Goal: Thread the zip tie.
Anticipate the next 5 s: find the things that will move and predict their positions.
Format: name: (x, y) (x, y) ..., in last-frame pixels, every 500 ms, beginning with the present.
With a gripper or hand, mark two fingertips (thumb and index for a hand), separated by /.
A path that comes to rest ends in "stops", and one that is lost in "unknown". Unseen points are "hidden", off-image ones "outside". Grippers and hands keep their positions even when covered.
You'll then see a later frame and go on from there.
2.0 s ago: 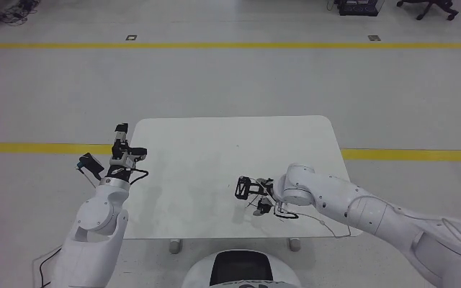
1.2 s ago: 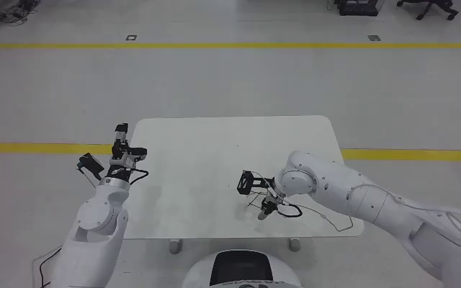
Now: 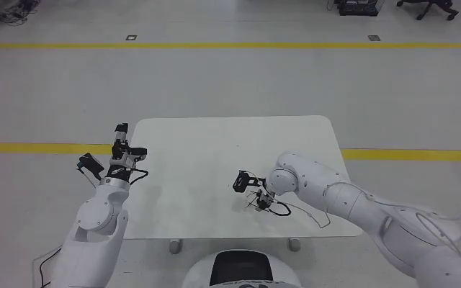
robot's right gripper: (256, 212)/(262, 198) (255, 213)/(261, 199) (252, 209)/(259, 195) (256, 207)/(262, 195) (255, 214)/(261, 201) (255, 216)/(262, 204) (256, 216)/(260, 209) (257, 212)/(257, 212) (256, 207)/(256, 207) stops

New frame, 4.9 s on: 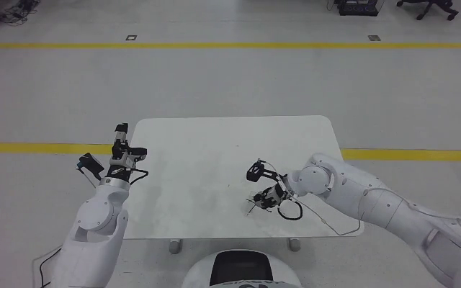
black zip tie: (259, 205) (260, 210) (261, 212) (260, 213) (258, 212) (260, 211) (264, 213) (267, 217) (267, 221) (267, 225) (264, 228)
robot's left gripper: (140, 150)/(123, 125) (140, 150)/(123, 125) (140, 150)/(123, 125) (140, 150)/(123, 125) (140, 150)/(123, 125) (151, 150)/(137, 126) (166, 156)/(165, 137) (199, 175)/(213, 171) (210, 196)/(231, 201) (224, 205)/(247, 211) (229, 211)/(252, 217)
robot's right gripper: (255, 205)/(255, 205) (254, 208)/(254, 208) (261, 212)/(261, 211) (255, 213)/(255, 213) (253, 212)/(253, 212) (254, 209)/(255, 209) (261, 214)/(261, 214) (263, 217)/(263, 217) (263, 223)/(263, 223) (262, 225)/(262, 225) (260, 227)/(260, 227)

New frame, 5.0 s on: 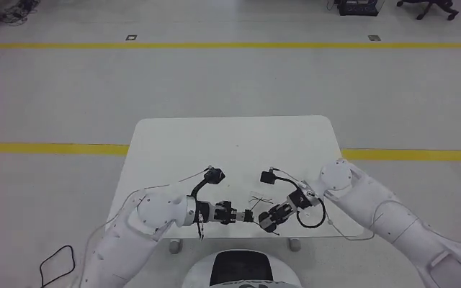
robot's left gripper: (229, 211)/(252, 217) (235, 219)/(257, 223) (240, 223)/(258, 225) (249, 224)/(257, 224) stops

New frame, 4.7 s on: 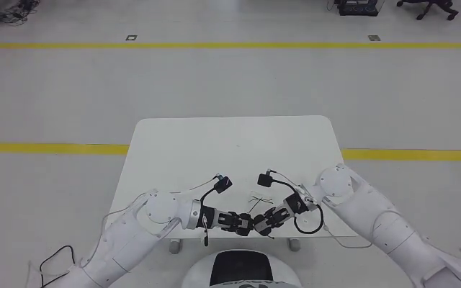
black zip tie: (259, 230) (259, 229) (256, 224) (248, 208) (245, 194) (242, 188) (238, 182) (238, 183) (241, 190) stops
robot's left gripper: (252, 225)/(253, 225) (253, 226)/(253, 226) (250, 220)/(250, 220) (241, 206)/(241, 205) (234, 190)/(233, 190) (229, 185)/(229, 185) (230, 182)/(230, 182) (232, 183)/(232, 183) (233, 190)/(233, 190) (235, 190)/(234, 190) (236, 191)/(236, 191)
robot's right gripper: (255, 230)/(255, 230) (254, 230)/(254, 230) (254, 229)/(257, 225) (261, 224)/(266, 214) (269, 218)/(267, 207) (275, 194)/(267, 199) (272, 192)/(264, 198) (274, 187)/(263, 197) (270, 183)/(261, 196) (262, 186)/(258, 194) (259, 188)/(257, 191)

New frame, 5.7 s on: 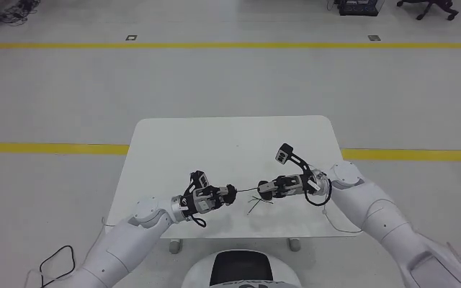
robot's left gripper: (236, 190)/(235, 190) (236, 191)/(236, 191) (236, 192)/(236, 191) (236, 192)/(236, 192) (236, 192)/(236, 192) (236, 192)/(236, 191) (240, 204)/(233, 181) (241, 203)/(234, 178) stops

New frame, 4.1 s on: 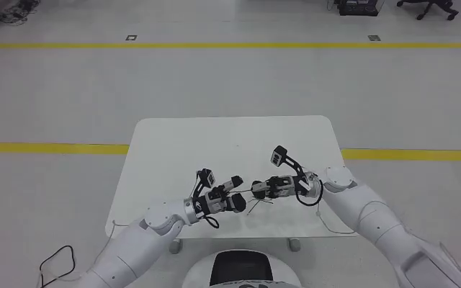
robot's left gripper: (244, 202)/(239, 179) (244, 203)/(238, 179) (243, 201)/(236, 177) (241, 199)/(233, 174) (245, 202)/(237, 177) (247, 198)/(242, 182) (248, 196)/(245, 185) (248, 194)/(247, 189) stops

